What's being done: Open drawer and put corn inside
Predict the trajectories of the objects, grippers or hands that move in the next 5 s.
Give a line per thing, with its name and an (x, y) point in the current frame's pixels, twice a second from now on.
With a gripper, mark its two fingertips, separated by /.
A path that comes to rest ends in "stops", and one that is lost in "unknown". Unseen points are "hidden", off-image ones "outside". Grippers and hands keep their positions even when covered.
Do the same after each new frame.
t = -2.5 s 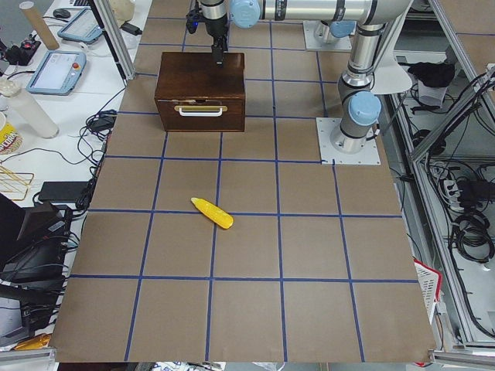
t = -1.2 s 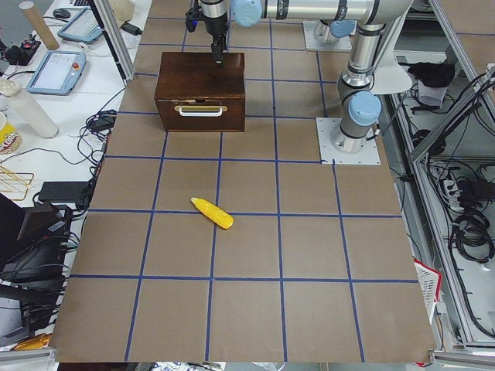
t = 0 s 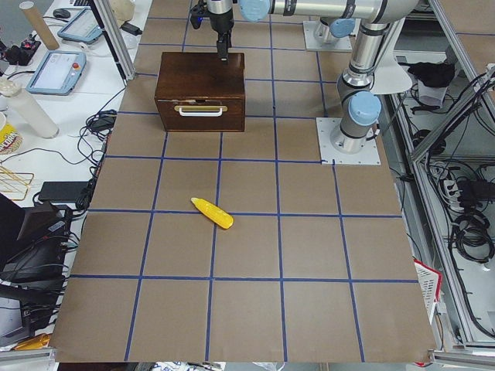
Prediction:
black robot gripper: (224, 60)/(224, 54) (224, 59)/(224, 53) (224, 58)/(224, 53) (224, 59)/(224, 53) (220, 65)/(220, 59) (216, 71)/(216, 64) (210, 87)/(210, 80) (202, 114)/(202, 107) (199, 127)/(200, 121) (198, 138)/(199, 132) (197, 139)/(198, 133)

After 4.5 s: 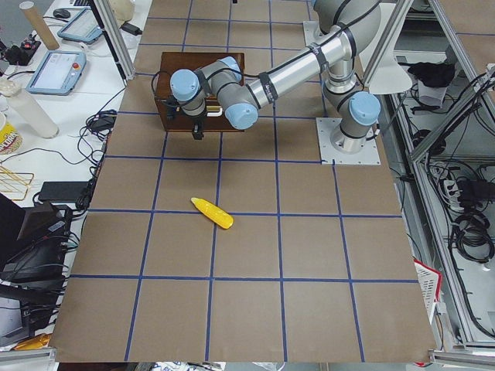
black robot gripper: (198, 139)/(199, 133) (197, 139)/(198, 133) (197, 139)/(198, 133) (196, 138)/(197, 131) (195, 137)/(196, 131) (195, 139)/(196, 132) (196, 140)/(196, 134) (195, 141)/(196, 135) (195, 142)/(196, 135) (194, 145)/(195, 139) (193, 148)/(195, 142)

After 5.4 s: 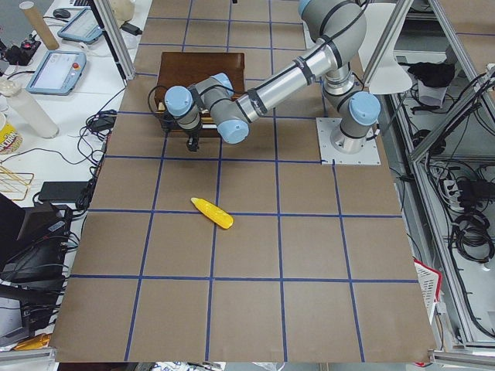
black robot gripper: (193, 151)/(195, 145) (193, 153)/(195, 147) (193, 156)/(195, 149) (192, 158)/(194, 151) (191, 161)/(194, 154) (190, 164)/(193, 157) (189, 167)/(192, 160) (189, 170)/(192, 163) (191, 176)/(194, 169) (193, 191)/(197, 184) (197, 205)/(204, 195)

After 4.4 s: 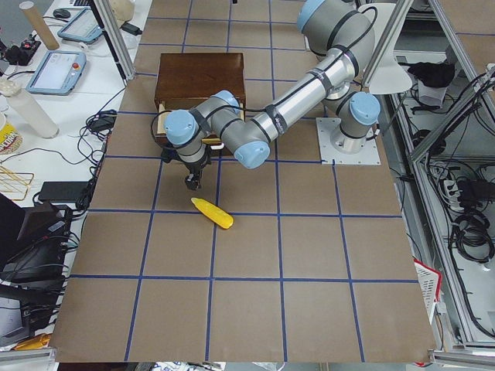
yellow corn cob: (213, 213) (213, 213) (213, 213) (213, 213) (212, 213) (212, 213) (205, 195) (197, 173) (189, 150) (189, 137) (191, 126)
black robot gripper: (192, 189)/(196, 182) (196, 202)/(202, 193) (201, 215)/(209, 205) (204, 222)/(212, 211) (204, 223)/(212, 212) (205, 223)/(213, 214) (200, 205)/(207, 196) (194, 181)/(200, 172) (187, 157)/(192, 149) (189, 142)/(192, 135) (194, 131)/(195, 123)

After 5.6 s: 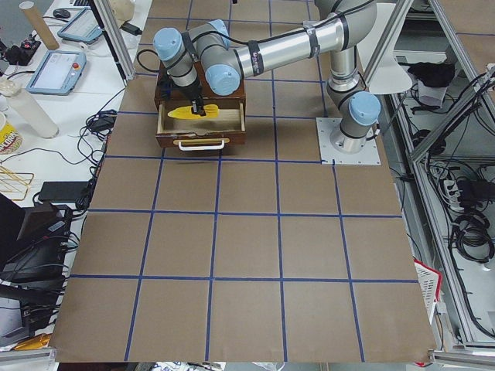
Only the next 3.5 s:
yellow corn cob: (195, 112) (197, 120) (199, 125) (200, 129) stops
black robot gripper: (200, 116)/(199, 109) (202, 124)/(201, 117) (201, 124)/(200, 117) (200, 124)/(198, 115) (200, 102)/(198, 93) (200, 79)/(199, 72) (210, 74)/(210, 67) (220, 70)/(220, 63)

